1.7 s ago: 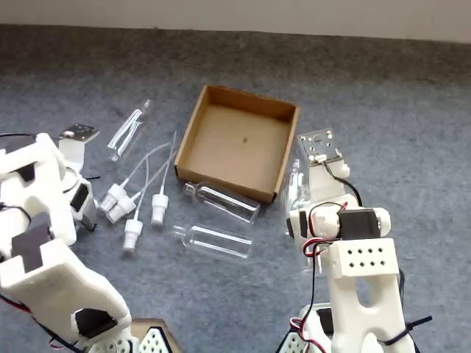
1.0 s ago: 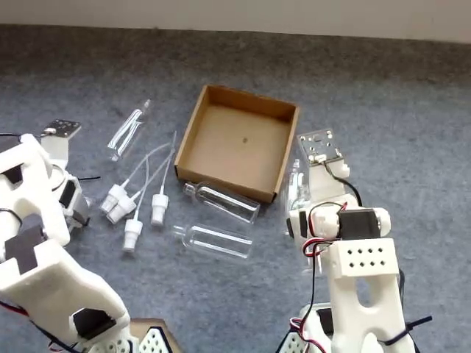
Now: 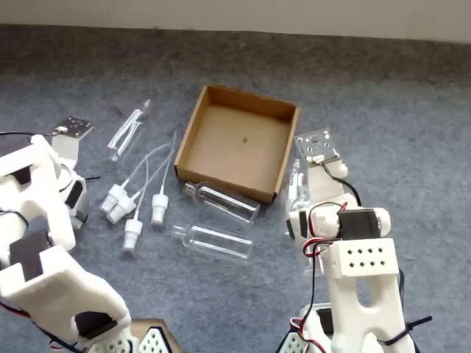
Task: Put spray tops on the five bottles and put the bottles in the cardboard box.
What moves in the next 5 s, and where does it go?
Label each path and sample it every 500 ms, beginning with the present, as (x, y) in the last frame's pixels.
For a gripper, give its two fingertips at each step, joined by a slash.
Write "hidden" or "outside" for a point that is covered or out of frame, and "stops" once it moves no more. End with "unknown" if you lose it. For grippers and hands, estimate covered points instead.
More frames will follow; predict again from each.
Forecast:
white spray top with tube: hidden (38, 136) (97, 95) (189, 64) (222, 30) (149, 36) (152, 54) stops
clear plastic bottle: (315, 243) (271, 212) (243, 203) (237, 204) (238, 204) (244, 200) (271, 184) stops
left gripper: (82, 223)/(74, 216) (55, 161)/(43, 158) (103, 86)/(84, 85) (192, 56)/(173, 54) (233, 56)/(225, 54) (194, 54)/(188, 52) (96, 84)/(88, 83) (86, 134)/(76, 134) (117, 190)/(100, 189) (128, 219)/(107, 215) (136, 230)/(118, 226)
right gripper: (298, 241)/(330, 237) (254, 218)/(286, 203) (224, 207)/(256, 184) (216, 204)/(249, 179) (216, 203)/(249, 178) (223, 199)/(258, 176) (251, 182)/(290, 166) stops

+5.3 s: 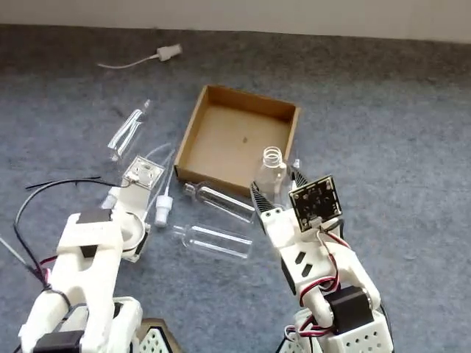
white spray top with tube: (138, 219) (109, 206) hidden hidden (71, 237) (71, 235) (71, 234) (77, 231) (71, 234) (64, 233) (59, 232)
left gripper: (141, 237)/(125, 232) (109, 223)/(94, 219) (59, 231)/(45, 229) (55, 236)/(43, 239) (91, 230)/(59, 246) (85, 249)/(59, 232) (85, 260)/(66, 228) (85, 249)/(74, 229) (104, 265)/(75, 237) (79, 259)/(59, 235) (72, 257)/(53, 236)

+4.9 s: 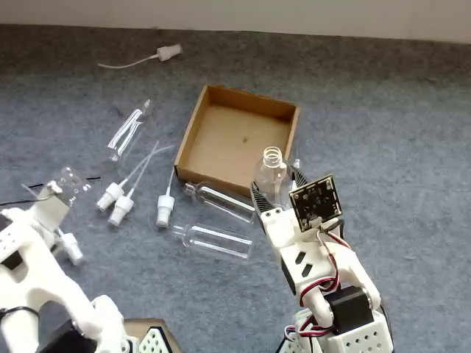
white spray top with tube: (59, 232) hidden (87, 227) (87, 227) (56, 256) hidden hidden hidden hidden hidden hidden
left gripper: (59, 254)/(46, 234) (98, 253)/(71, 237) (99, 228)/(80, 225) (93, 224)/(75, 221) (53, 254)/(38, 250) (10, 249)/(0, 247) (33, 264)/(11, 251) (58, 281)/(27, 260) (57, 274)/(30, 255) (58, 267)/(31, 249) (59, 276)/(31, 258)

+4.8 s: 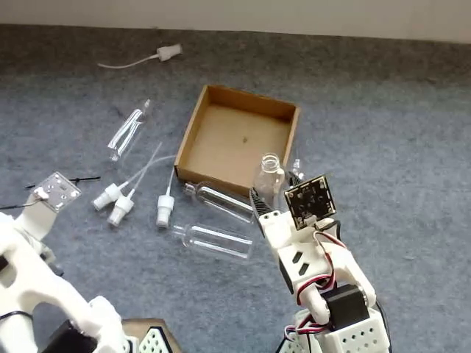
white spray top with tube: hidden hidden hidden hidden hidden hidden (157, 136) (180, 115) (203, 94) (221, 78) (222, 86)
clear plastic bottle: (269, 189) (269, 189) (269, 189) (269, 189) (269, 189) (268, 190) (261, 193) (251, 198) (241, 202) (233, 206) (233, 206)
left gripper: (62, 275)/(28, 254) (56, 278)/(36, 265) (52, 281)/(38, 271) (49, 285)/(36, 275) (57, 252)/(43, 244) (99, 162)/(82, 159) (168, 100)/(148, 98) (190, 77)/(169, 76) (213, 54)/(189, 54) (230, 36)/(206, 37) (230, 46)/(206, 46)
right gripper: (250, 188)/(288, 171) (250, 188)/(288, 171) (250, 188)/(288, 171) (250, 188)/(288, 171) (250, 188)/(288, 171) (249, 189)/(287, 172) (242, 193)/(279, 174) (232, 198)/(267, 177) (221, 202)/(255, 179) (213, 206)/(245, 182) (213, 206)/(245, 182)

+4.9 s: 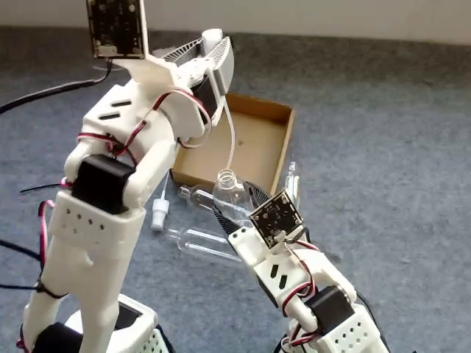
white spray top with tube: (221, 79) (226, 111) (231, 142) (229, 169) (228, 175) (229, 174) (228, 174) (228, 174) (229, 173) (229, 173) (233, 166)
left gripper: (229, 38)/(205, 39) (236, 76)/(213, 75) (242, 113)/(221, 110) (241, 148)/(221, 144) (250, 173)/(211, 153) (247, 154)/(193, 130) (239, 150)/(201, 137) (227, 146)/(181, 132) (222, 145)/(177, 131) (225, 159)/(204, 152) (207, 151)/(194, 149)
right gripper: (213, 206)/(245, 182) (213, 206)/(245, 182) (213, 205)/(246, 182) (214, 212)/(244, 184) (215, 212)/(245, 184) (214, 206)/(247, 183) (213, 205)/(246, 183) (213, 205)/(246, 183) (213, 204)/(247, 182) (213, 204)/(247, 182) (217, 197)/(252, 176)

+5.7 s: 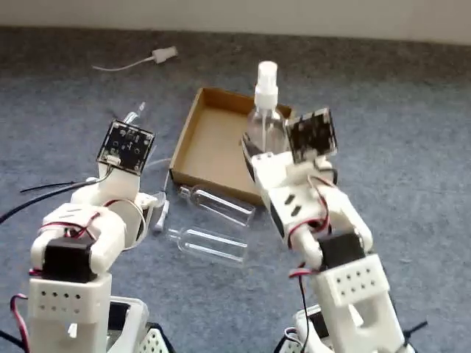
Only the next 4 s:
white spray top with tube: (266, 99) (197, 91) (205, 115) (227, 90) (218, 59) (214, 47) (216, 66) (215, 72) (216, 73)
clear plastic bottle: (265, 139) (200, 135) (206, 152) (220, 126) (214, 91) (211, 77) (213, 93) (213, 97) (213, 98)
left gripper: (165, 195)/(155, 193) (209, 191)/(199, 188) (210, 200)/(200, 196) (210, 192)/(200, 189) (189, 176)/(180, 175) (172, 165)/(164, 165) (160, 161)/(152, 162) stops
right gripper: (244, 137)/(284, 122) (177, 135)/(216, 119) (184, 153)/(222, 138) (204, 126)/(237, 118) (198, 89)/(230, 81) (196, 73)/(227, 66) (199, 91)/(228, 84) (198, 95)/(228, 88) (197, 102)/(233, 90)

